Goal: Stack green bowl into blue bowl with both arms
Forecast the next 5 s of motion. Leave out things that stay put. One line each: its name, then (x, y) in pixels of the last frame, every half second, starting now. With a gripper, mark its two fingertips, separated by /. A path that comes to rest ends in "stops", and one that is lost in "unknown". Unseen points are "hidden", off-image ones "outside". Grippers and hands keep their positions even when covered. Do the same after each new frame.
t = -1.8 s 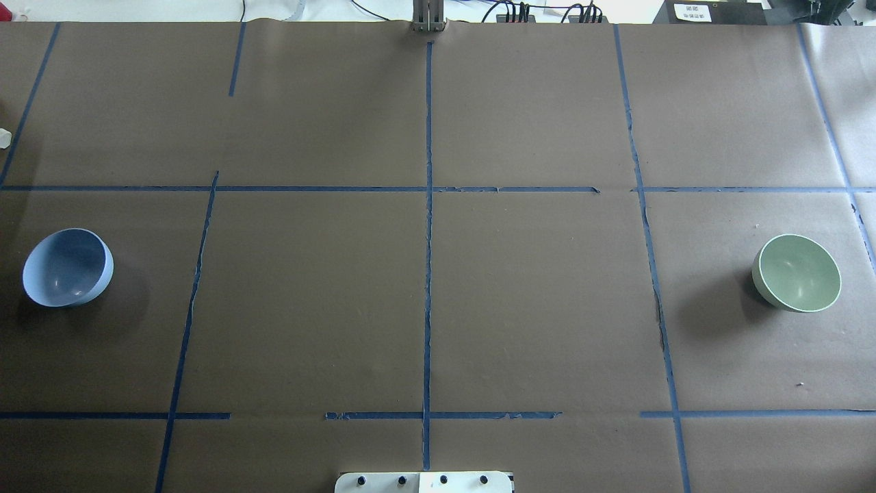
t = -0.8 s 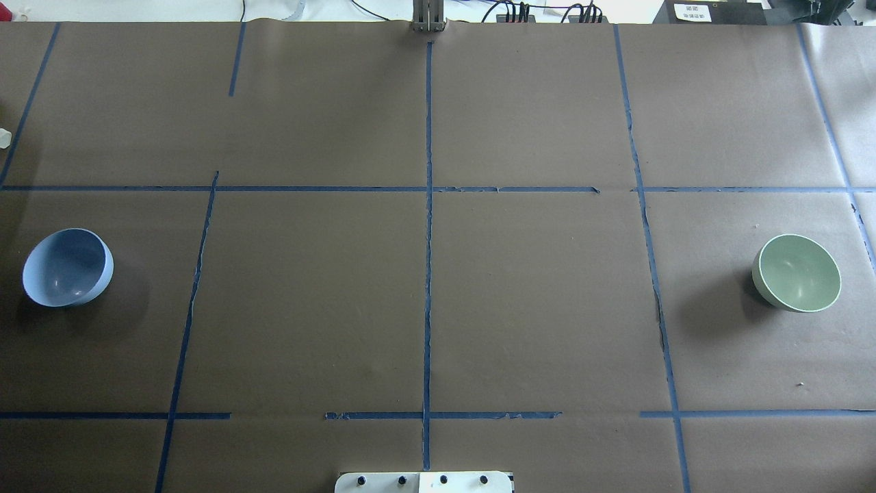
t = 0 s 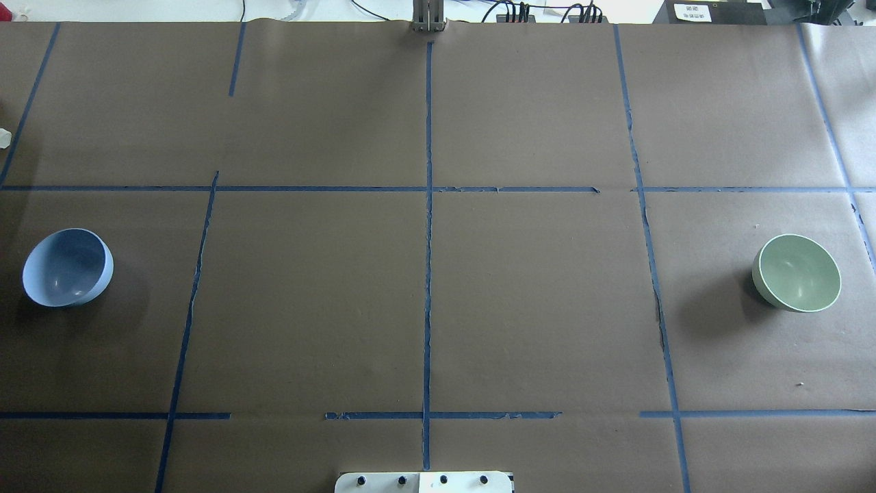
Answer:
blue bowl: (68, 267) (68, 267) (69, 267) (75, 265) (126, 257) (251, 236) (365, 223) (416, 248) (424, 255) stops
robot's left gripper: outside outside/(40, 253) (13, 275)/(55, 267) (46, 278)/(49, 277) (65, 260)/(67, 259) (193, 214)/(195, 213) (350, 251)/(352, 250) (390, 273)/(393, 272) (379, 275)/(409, 261) (307, 239)/(363, 216) (239, 223)/(301, 203)
robot's right gripper: outside outside outside outside outside outside outside outside outside outside (872, 230)/outside

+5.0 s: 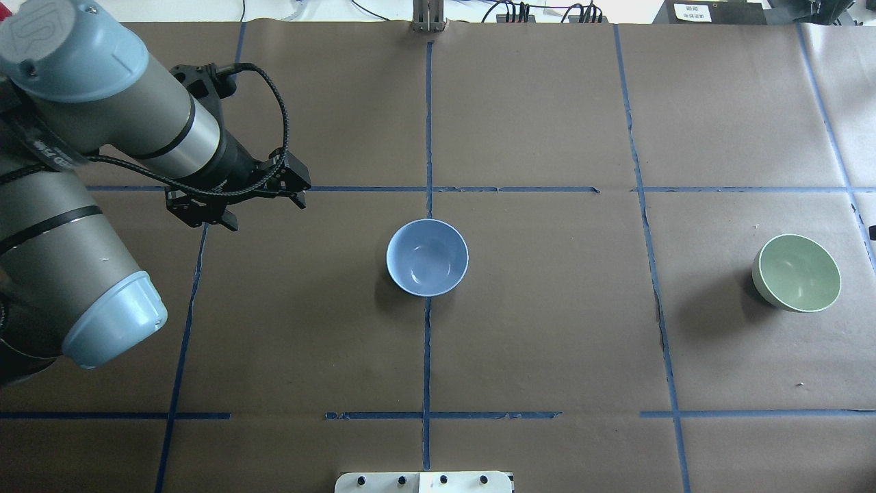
green bowl: (797, 273) (797, 273) (797, 273) (797, 273) (759, 230) (645, 169) (546, 158) (474, 182) (436, 224) (427, 255) (427, 255)
robot's left gripper: (238, 223)/(299, 203) (221, 221)/(283, 201) (219, 219)/(281, 200) (215, 219)/(277, 200) (190, 229)/(253, 214) (111, 228)/(176, 229) (72, 205)/(139, 205) (5, 174)/(74, 180) outside/(46, 172) outside/(43, 171) outside/(35, 169)
robot's right gripper: (869, 231)/outside (811, 258)/(856, 266) (809, 267)/(851, 276) (816, 269)/(824, 271) (781, 235)/(783, 235) (672, 174)/(673, 175) (542, 177)/(544, 178) (474, 216)/(476, 217) (461, 245)/(463, 245) (452, 242)/(474, 250) (472, 211)/(516, 229)

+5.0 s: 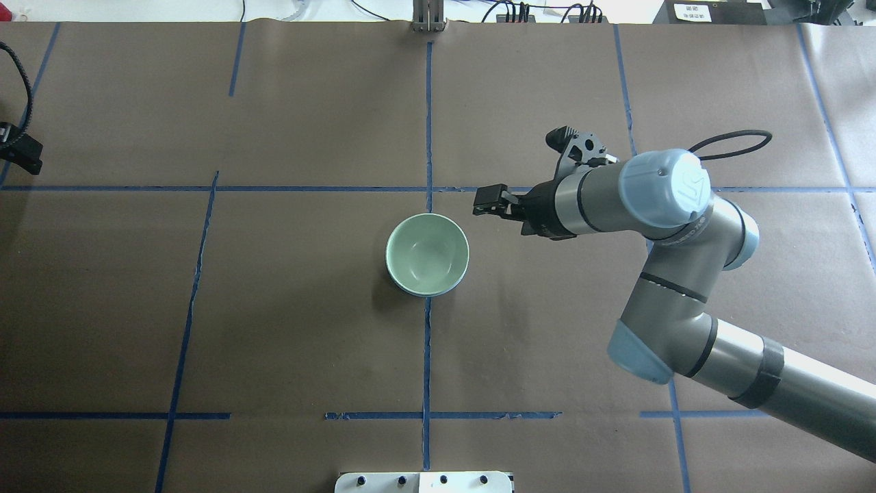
robot's left gripper: outside/(34, 168) outside outside outside outside outside outside outside stops
robot's right gripper: (474, 210)/(518, 228) (579, 188)/(623, 195) (764, 190)/(807, 181) outside outside outside outside outside outside outside outside

